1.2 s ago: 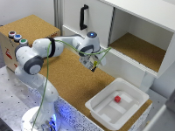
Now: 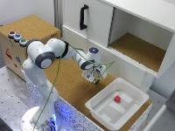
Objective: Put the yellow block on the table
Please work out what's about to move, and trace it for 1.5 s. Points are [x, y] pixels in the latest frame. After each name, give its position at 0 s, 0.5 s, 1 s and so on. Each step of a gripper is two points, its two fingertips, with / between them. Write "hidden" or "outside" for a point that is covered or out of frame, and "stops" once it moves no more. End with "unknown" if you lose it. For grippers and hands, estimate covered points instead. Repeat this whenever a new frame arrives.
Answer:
gripper: [98, 76]/[95, 74] [100, 71]/[93, 66] [99, 70]/[92, 65] [99, 70]/[92, 65]

